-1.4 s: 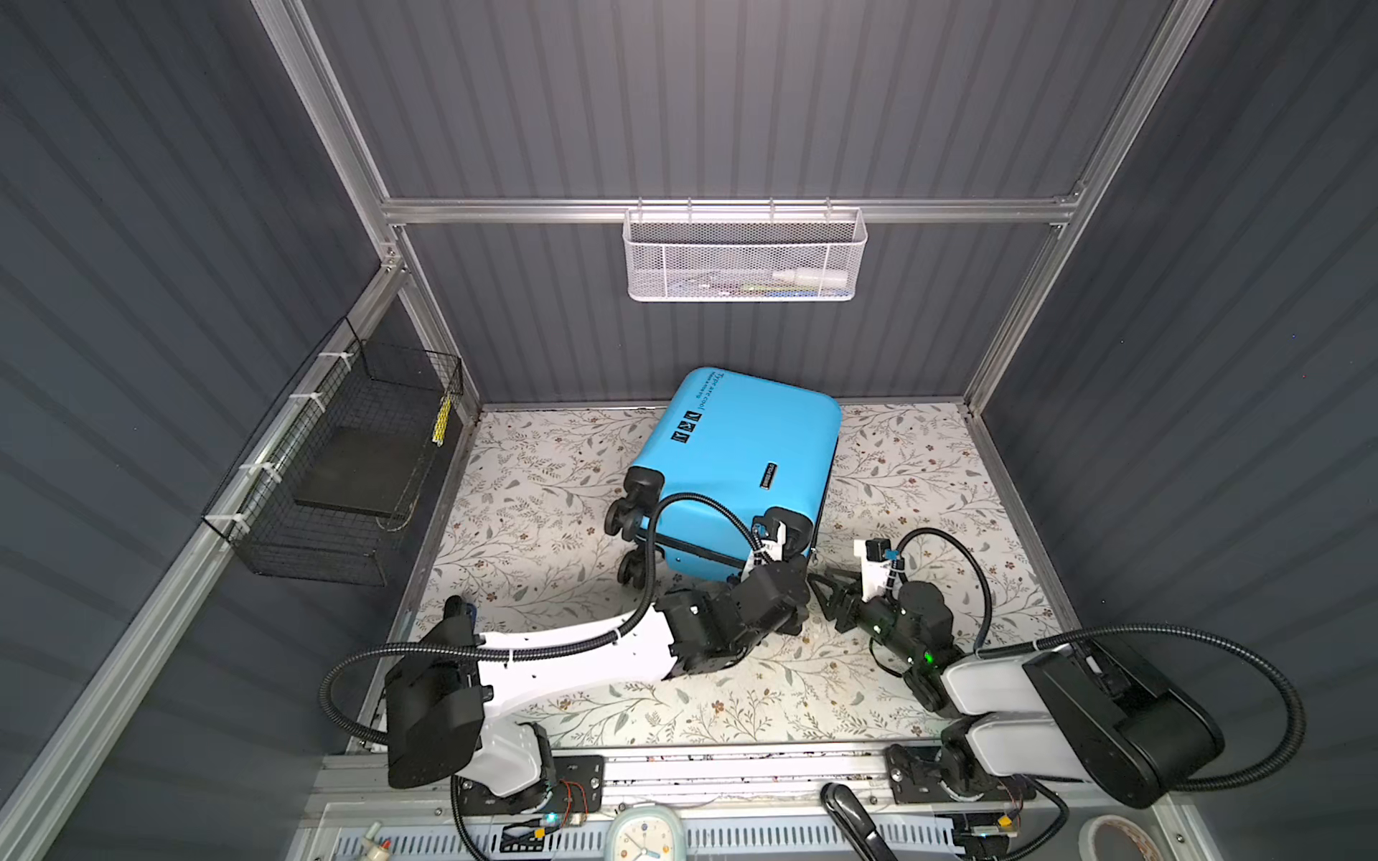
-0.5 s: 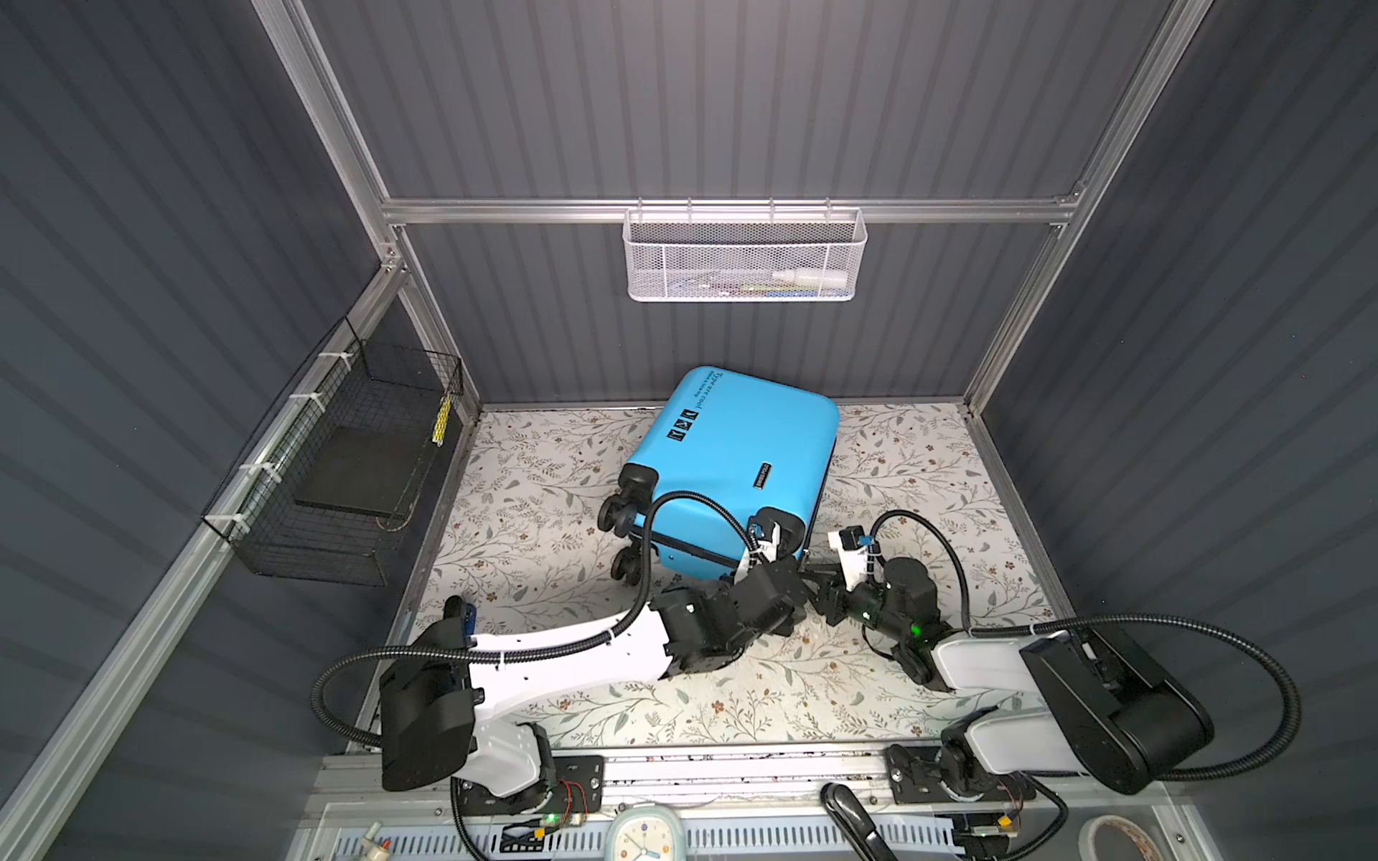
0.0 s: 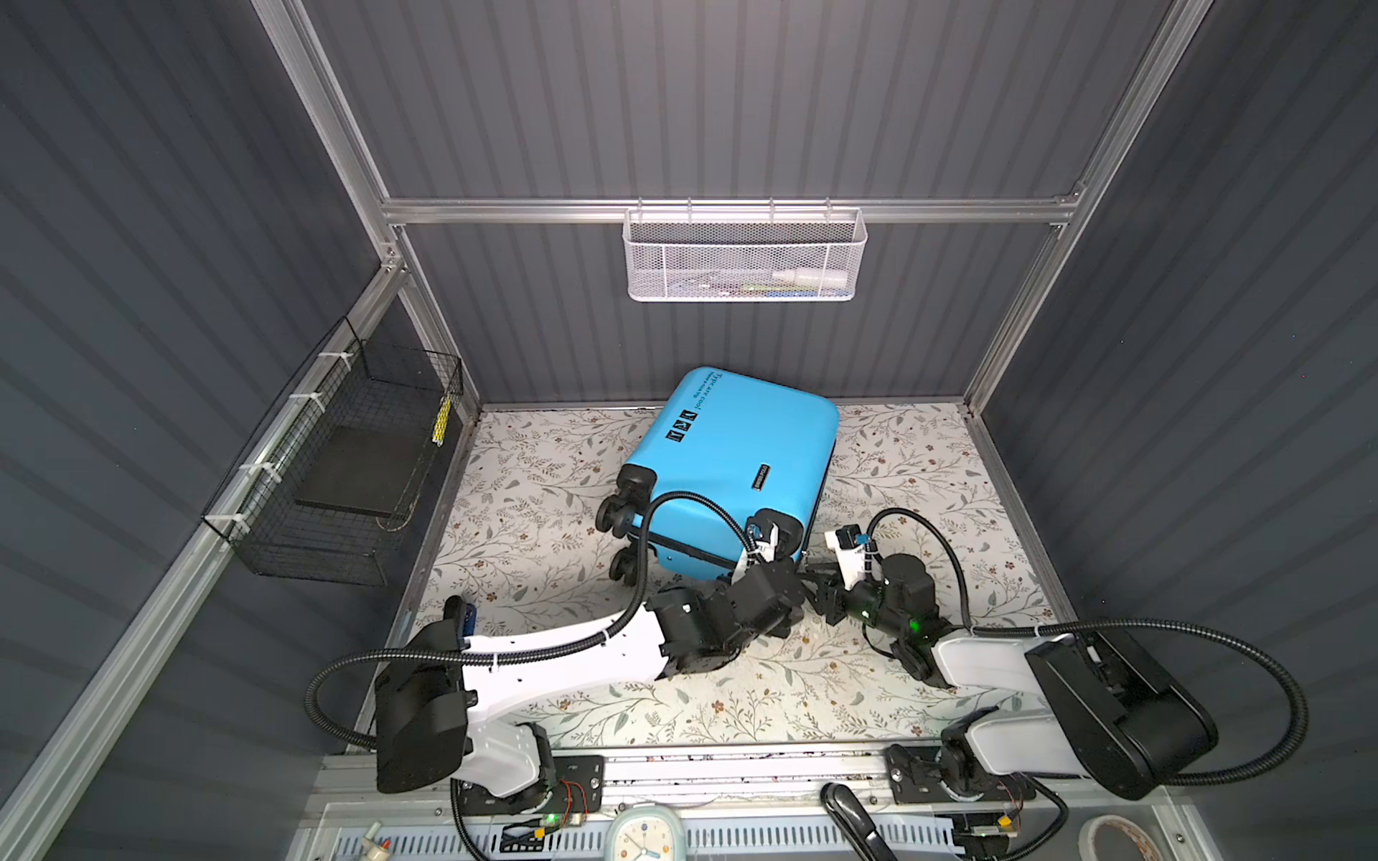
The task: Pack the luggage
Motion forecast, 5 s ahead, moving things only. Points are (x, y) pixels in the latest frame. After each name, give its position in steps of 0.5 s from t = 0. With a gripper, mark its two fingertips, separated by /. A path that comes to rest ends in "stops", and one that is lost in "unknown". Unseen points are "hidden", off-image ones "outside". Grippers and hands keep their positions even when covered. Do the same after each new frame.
robot's left gripper: (763, 582)/(789, 588) (757, 586)/(783, 592) (756, 585)/(782, 592) (758, 585)/(783, 591) (762, 587)/(788, 593) (768, 594)/(793, 599) (767, 594)/(792, 599) (738, 581)/(800, 597) (653, 557)/(713, 544) (659, 534)/(714, 520) (656, 519)/(708, 506)
robot's right gripper: (793, 576)/(806, 568) (794, 568)/(806, 560) (792, 570)/(794, 569) (799, 558)/(800, 558) (812, 522)/(813, 522) (836, 475)/(837, 476) (837, 464)/(841, 467) (873, 445)/(895, 459) (846, 361)/(870, 377) (815, 376)/(832, 392) (803, 398)/(816, 410)

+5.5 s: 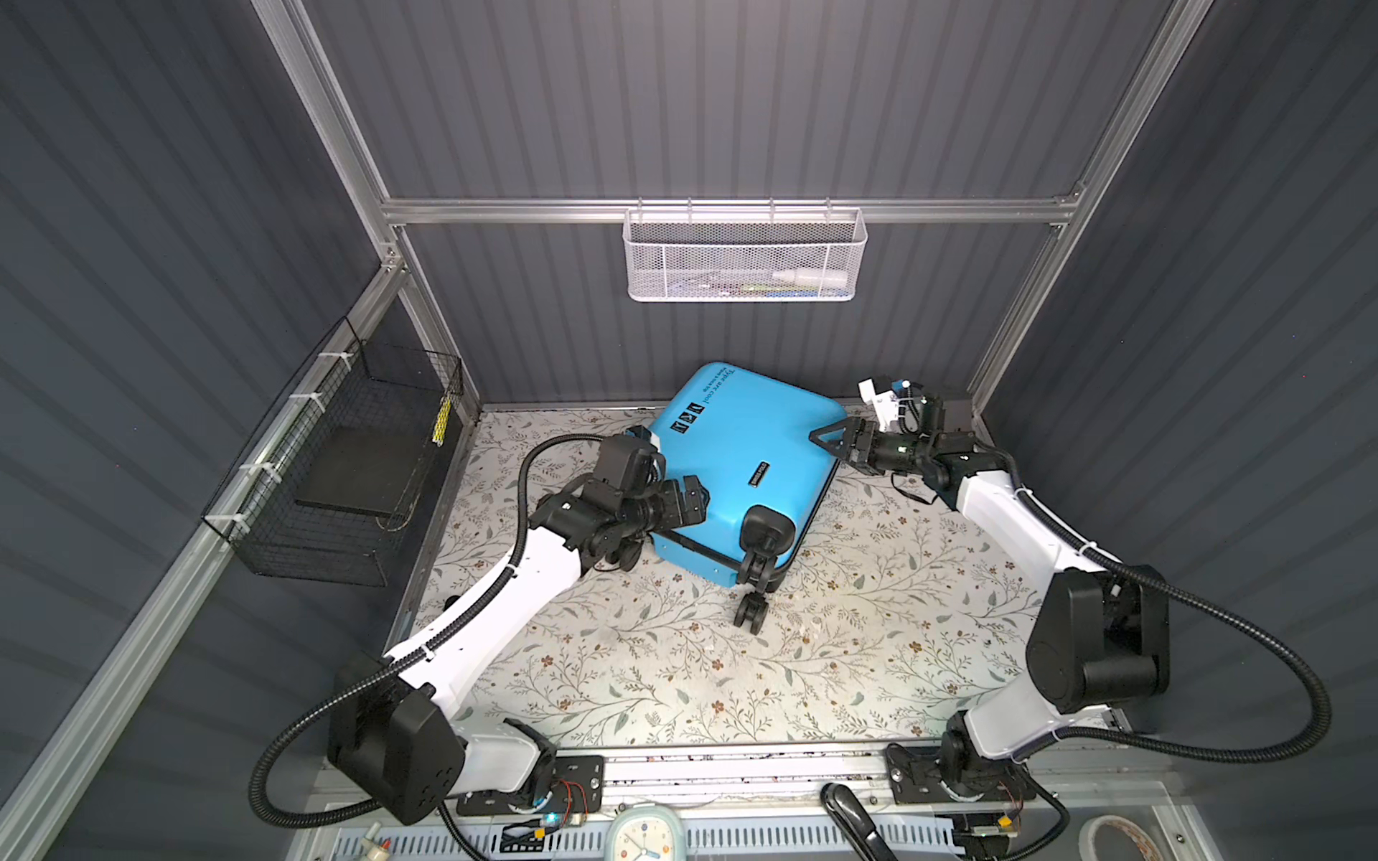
blue hard-shell suitcase: (743, 474) (741, 474) (737, 476) (729, 482) (711, 489) (723, 480) (736, 478) stops
robot's left gripper: (654, 505)/(706, 496) (644, 524)/(695, 513) (650, 527)/(700, 516) (648, 519)/(699, 510) (609, 504)/(664, 493) (631, 426)/(683, 421) (623, 430)/(677, 424) (641, 538)/(692, 527) (652, 548)/(701, 536) (653, 521)/(704, 514) (640, 484)/(691, 475)
robot's right gripper: (811, 436)/(826, 446) (839, 361)/(862, 381) (812, 383)/(826, 406) (812, 407)/(824, 425) (802, 462)/(818, 475) (802, 514)/(822, 527) (860, 476)/(881, 501) (857, 372)/(877, 398) (821, 384)/(833, 410) (825, 407)/(835, 427) (827, 469)/(840, 485)

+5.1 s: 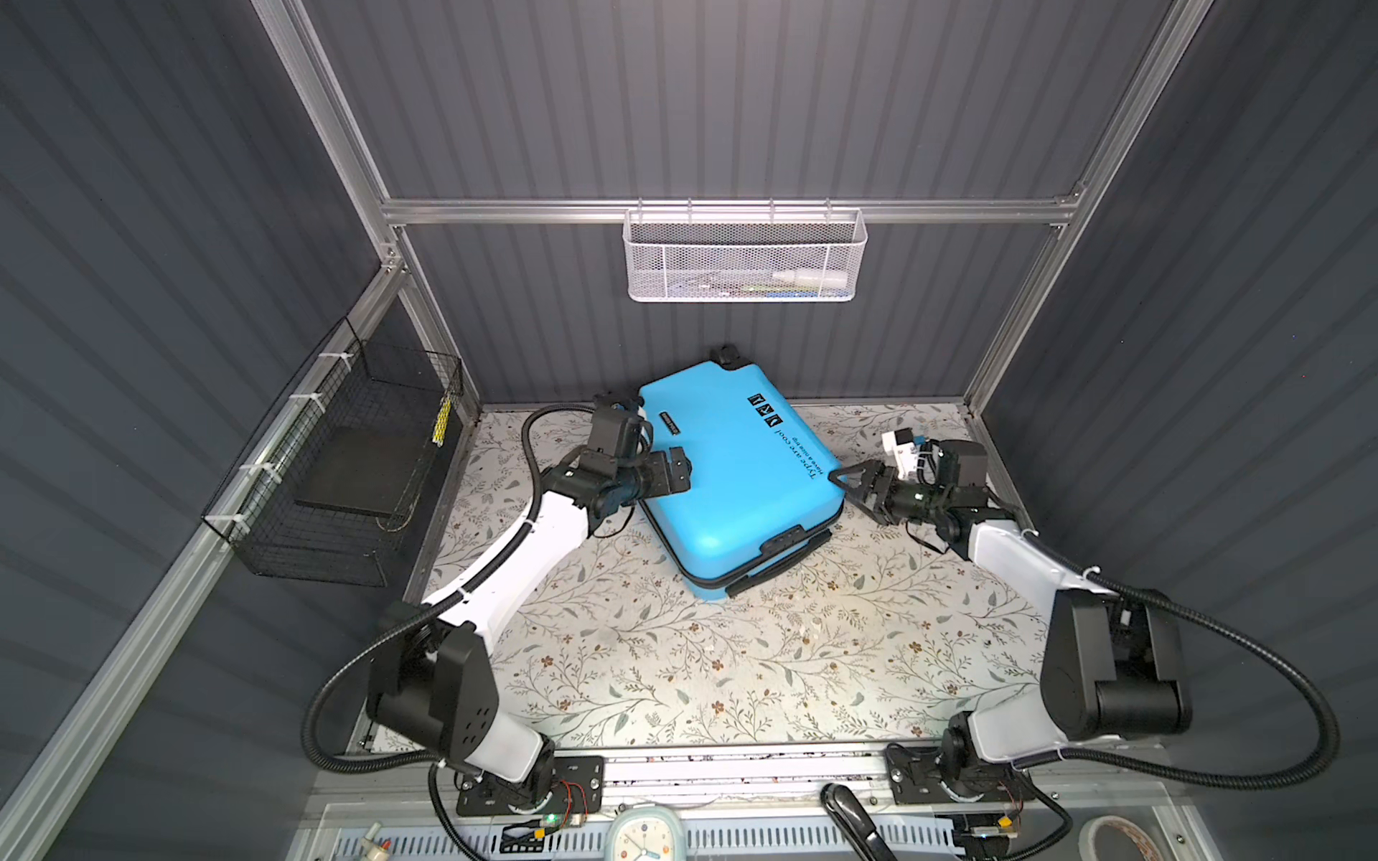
blue hard-shell suitcase: (734, 474) (761, 454) (755, 454) (749, 455) (734, 458) stops
robot's left gripper: (642, 476)/(693, 468) (666, 452)/(714, 447) (621, 509)/(672, 506) (605, 552)/(656, 547) (608, 564)/(657, 567) (631, 550)/(663, 561) (645, 554)/(662, 562) (648, 548)/(662, 554) (655, 548)/(667, 554) stops
robot's right gripper: (827, 478)/(841, 495) (842, 486)/(861, 508) (862, 423)/(882, 449) (837, 444)/(856, 466) (831, 473)/(851, 493) (821, 501)/(845, 519) (800, 513)/(822, 527) (794, 516)/(817, 531) stops

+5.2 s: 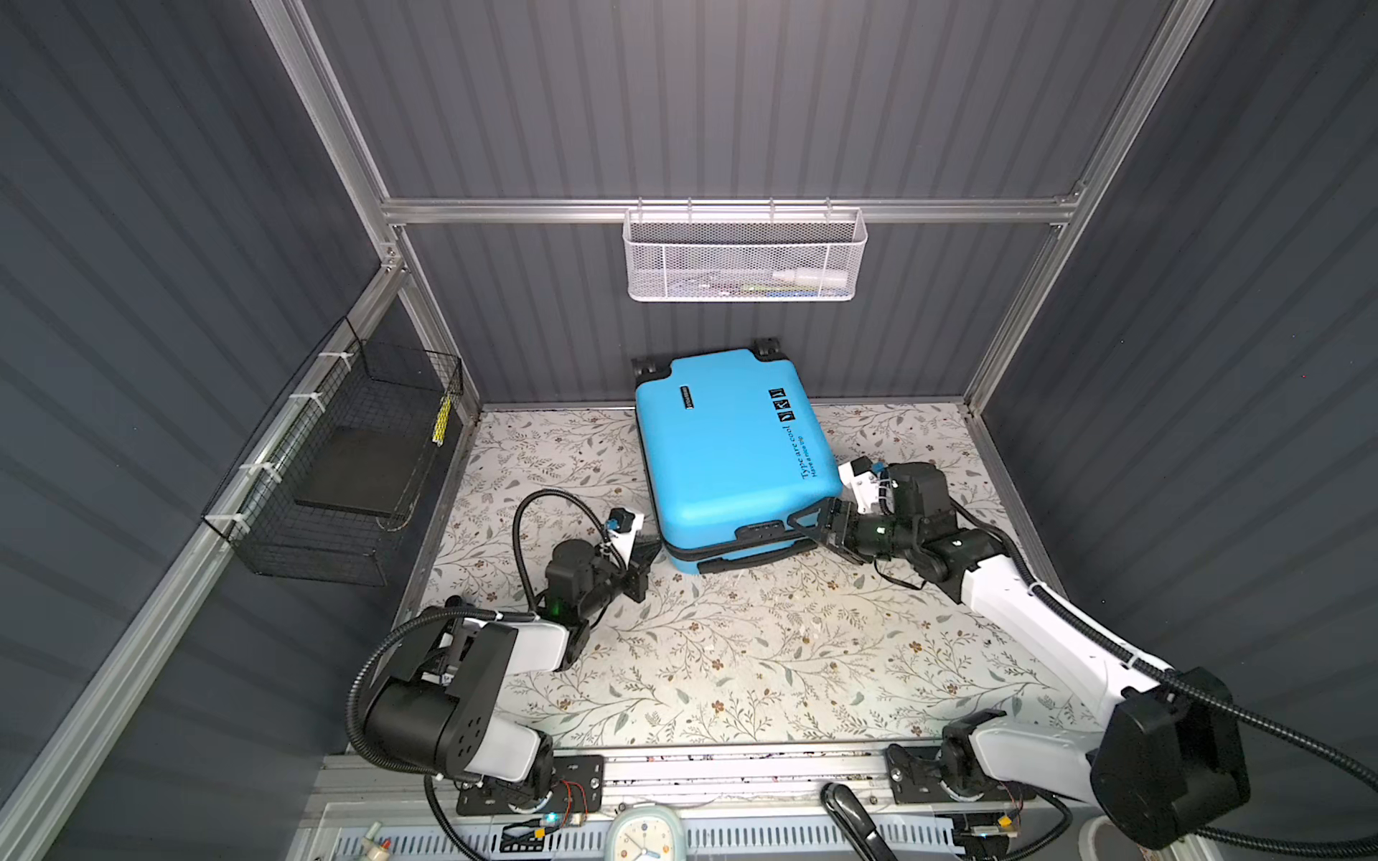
robot's left gripper: (660, 545)/(661, 546) (645, 539)/(651, 541) (617, 539)/(658, 550) (626, 548)/(658, 558) (637, 547)/(663, 556) (648, 540)/(664, 546) (657, 542)/(662, 544) (659, 547)/(660, 547) (657, 558)/(658, 558) (661, 566)/(662, 566) (691, 584)/(692, 584)
robot's right gripper: (789, 520)/(812, 535) (783, 520)/(806, 534) (777, 532)/(797, 549) (772, 524)/(787, 540) (770, 519)/(783, 532) (772, 526)/(788, 541) (772, 527)/(788, 542) (771, 525)/(788, 541) (767, 515)/(780, 528) (765, 513)/(778, 527) (755, 536)/(769, 552)

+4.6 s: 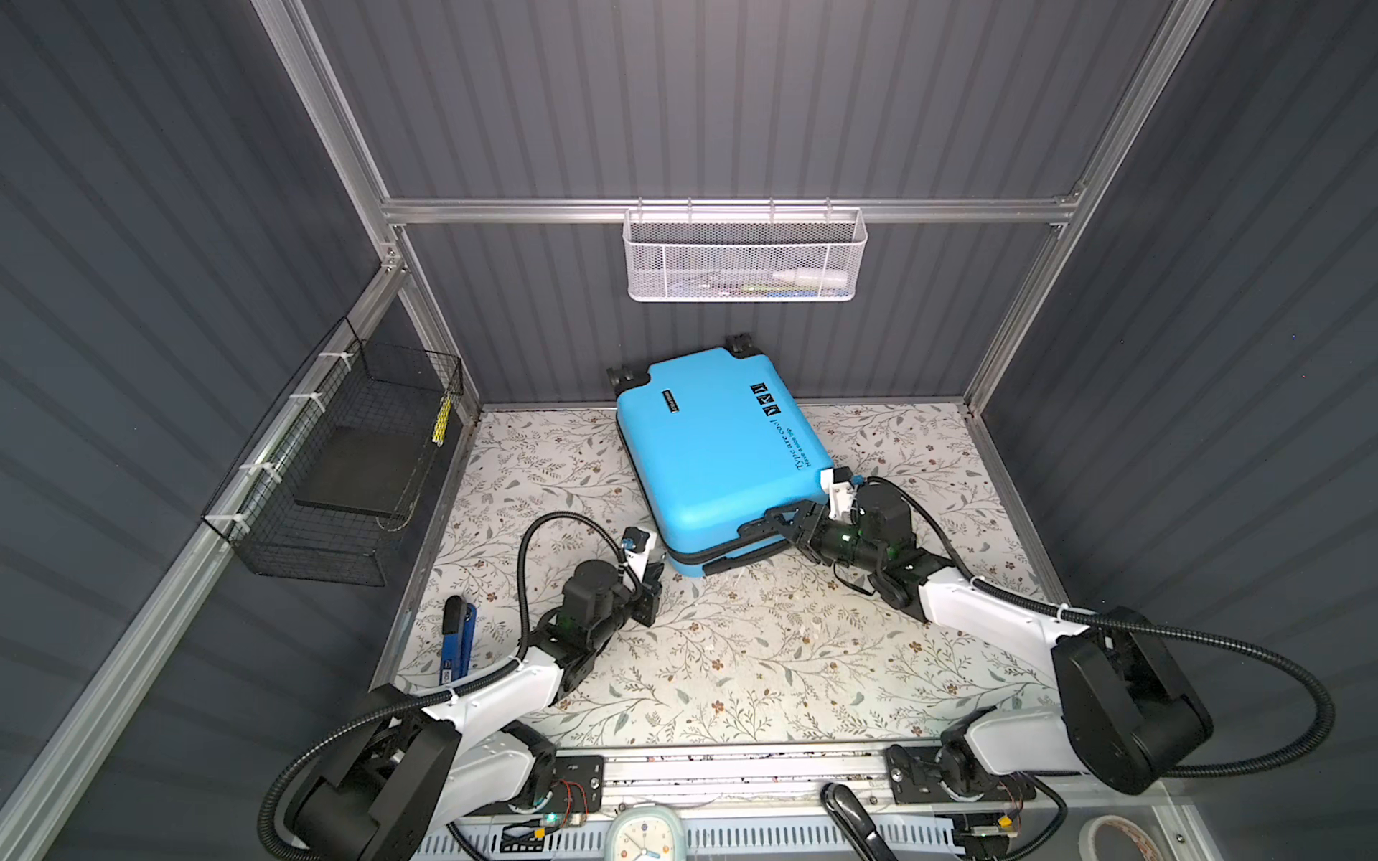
blue hard-shell suitcase: (721, 458) (713, 461) (716, 464) (710, 465) (696, 470) (686, 476) (680, 480) stops
robot's left gripper: (664, 568)/(665, 569) (691, 584)/(692, 584) (696, 587)/(697, 588) (694, 586)/(695, 587) (706, 595)/(707, 595) (723, 600)/(724, 601) stops
robot's right gripper: (764, 514)/(777, 528) (756, 536)/(772, 553) (797, 504)/(808, 523) (794, 509)/(798, 518) (796, 506)/(796, 507) (790, 516)/(790, 517) (825, 466)/(835, 487) (798, 403)/(810, 424) (793, 424)/(801, 434) (791, 434)/(801, 448) (824, 493)/(831, 509)

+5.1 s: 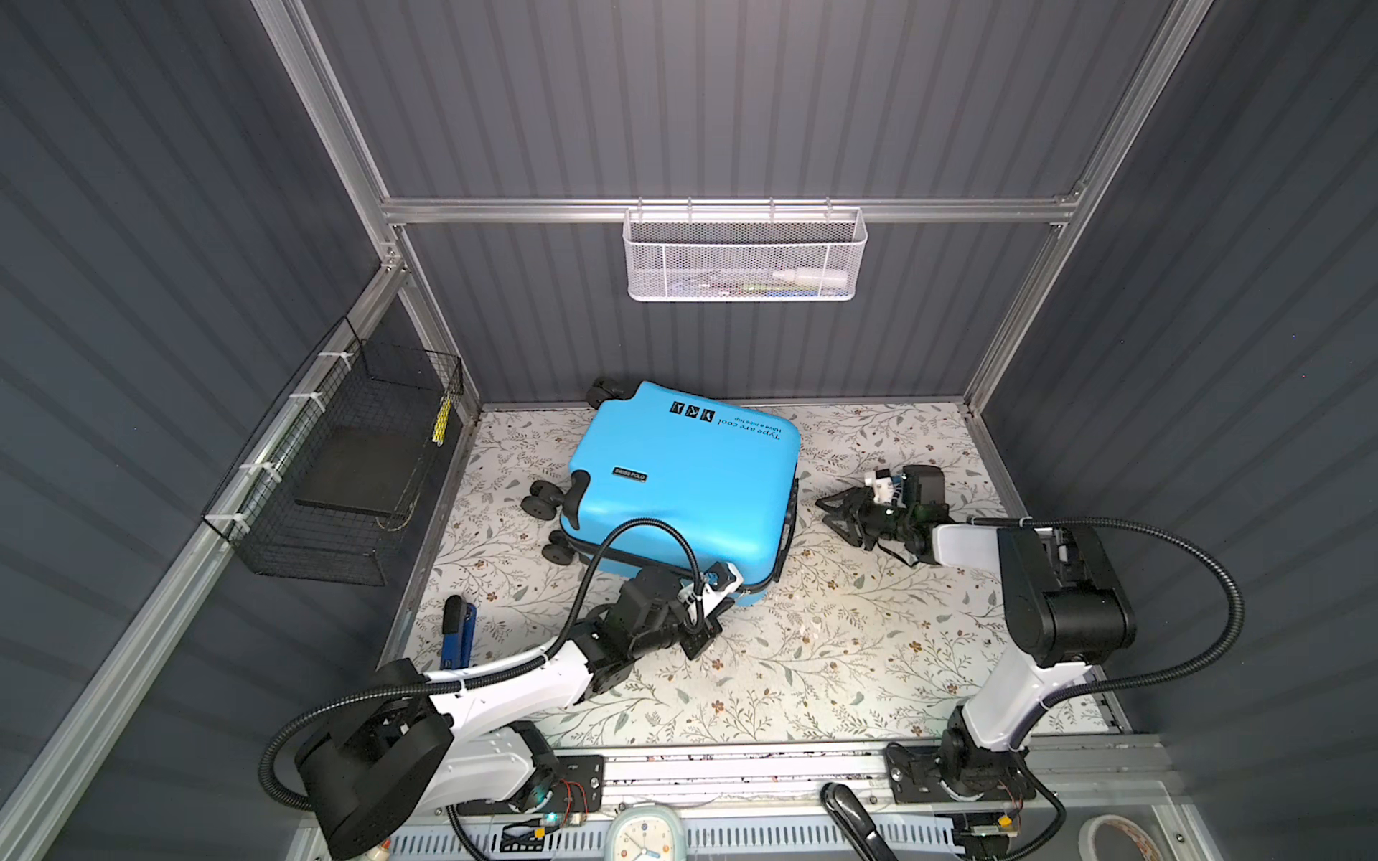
blue hard-shell suitcase: (676, 489) (676, 489) (676, 489) (676, 491) (671, 511) (668, 532) (662, 517) (684, 496) (702, 486) (716, 478) (723, 474)
robot's left gripper: (731, 604)/(732, 605) (732, 604)/(732, 605) (732, 603)/(733, 604) (737, 607)/(738, 608) (775, 624)/(776, 625) (779, 629)/(781, 632) (762, 593)/(800, 648) (706, 566)/(764, 593) (623, 558)/(678, 541) (640, 525)/(689, 505) (642, 465)/(686, 445)
robot's right gripper: (815, 503)/(822, 519) (796, 506)/(803, 520) (786, 505)/(792, 516) (785, 510)/(789, 516) (785, 517)/(789, 523) (784, 527)/(789, 533) (773, 511)/(778, 516) (795, 498)/(799, 504) (814, 507)/(818, 513) (817, 528)/(821, 534) (801, 541)/(805, 546)

